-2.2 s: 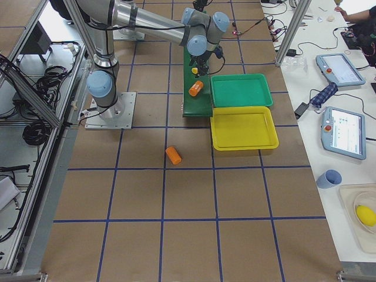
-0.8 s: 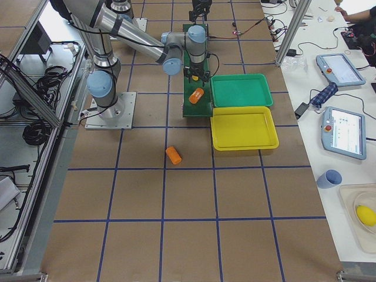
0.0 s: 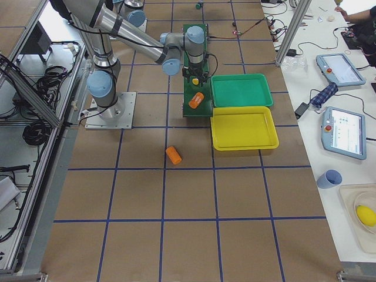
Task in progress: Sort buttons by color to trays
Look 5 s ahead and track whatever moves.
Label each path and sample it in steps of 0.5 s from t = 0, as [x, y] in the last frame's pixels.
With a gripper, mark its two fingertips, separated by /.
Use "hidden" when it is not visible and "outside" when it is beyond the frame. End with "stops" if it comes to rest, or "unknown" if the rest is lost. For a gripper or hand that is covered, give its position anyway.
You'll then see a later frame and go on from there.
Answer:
orange cylinder with white print: [196, 100] [196, 103] [197, 106] [197, 116] [197, 129] [192, 139] [185, 145] [183, 146] [180, 147] stops
yellow push button: [195, 80] [196, 83] [194, 82] [205, 90] [219, 101] [227, 113] [229, 123] [231, 123] [233, 123] stops
yellow push button: hidden hidden hidden hidden [196, 43] [196, 44] [196, 49] [198, 62] [200, 75] [201, 86] [202, 87]
green push button: [199, 6] [199, 6] [199, 6] [200, 6] [201, 5] [205, 4] [207, 5] [203, 14] [200, 22] [197, 29] [196, 31]
robot's left gripper: outside/[202, 2] outside/[199, 1] [204, 3]/[196, 6] [205, 4]/[197, 7] [204, 7]/[200, 9] [205, 5]/[201, 7] [211, 6]/[207, 7] [212, 13]/[207, 14] [205, 27]/[200, 29] [199, 31]/[194, 33] [209, 19]/[199, 25]
robot's right gripper: [190, 83]/[202, 86] [189, 81]/[201, 85] [192, 83]/[198, 85] [203, 79]/[208, 80] [219, 94]/[225, 94] [223, 117]/[229, 117] [220, 118]/[231, 117] [205, 109]/[220, 108] [195, 96]/[209, 96] [193, 90]/[208, 90] [193, 91]/[208, 91]

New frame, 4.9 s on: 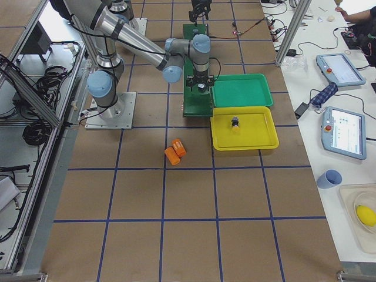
yellow push button: [201, 87] [203, 87] [205, 86] [216, 94] [225, 107] [223, 115] [221, 124] stops
green push button: [196, 31] hidden hidden hidden [197, 47] [197, 59] [197, 71] hidden hidden hidden hidden
robot's left gripper: [207, 21]/[197, 27] outside/[206, 6] outside stops
robot's right gripper: [193, 90]/[208, 91] [192, 90]/[207, 91] [197, 91]/[205, 91] [214, 91]/[223, 90] [222, 119]/[230, 117] [216, 123]/[229, 120] [204, 102]/[221, 100] [194, 87]/[210, 85] [193, 87]/[209, 86] [192, 91]/[208, 90] [193, 91]/[208, 90]

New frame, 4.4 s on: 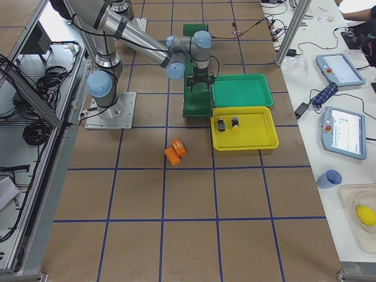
green push button: hidden hidden hidden hidden [198, 86] [202, 87] [206, 88] [211, 89] [220, 91] [230, 94] [230, 94]
robot's right gripper: [192, 91]/[208, 90] [193, 91]/[208, 90] [193, 91]/[208, 90] [192, 90]/[208, 89] [190, 90]/[205, 90] [190, 90]/[204, 90] [197, 91]/[202, 90] [211, 89]/[217, 89] [228, 93]/[233, 92] [220, 90]/[235, 88] [200, 83]/[216, 83]

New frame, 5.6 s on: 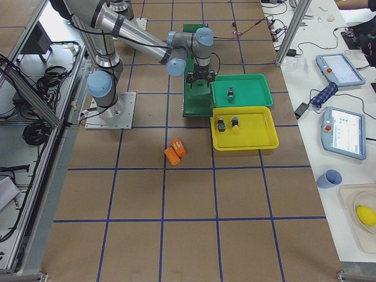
green push button: hidden hidden hidden hidden [200, 86] [200, 88] [214, 92] [230, 97] [233, 92] [228, 95] [222, 99]
robot's right gripper: [192, 87]/[207, 87] [189, 91]/[204, 90] [188, 90]/[203, 89] [190, 89]/[204, 88] [191, 89]/[206, 88] [196, 93]/[204, 92] [211, 94]/[218, 93] [229, 102]/[236, 101] [230, 96]/[236, 95] [222, 91]/[237, 89] [212, 70]/[229, 70]

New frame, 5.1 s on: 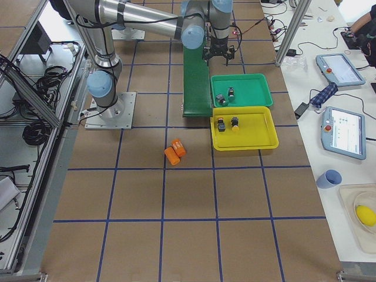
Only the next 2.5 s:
robot's right gripper: [209, 66]/[227, 65] [197, 41]/[214, 44] [196, 33]/[208, 42] [196, 33]/[201, 45] stops

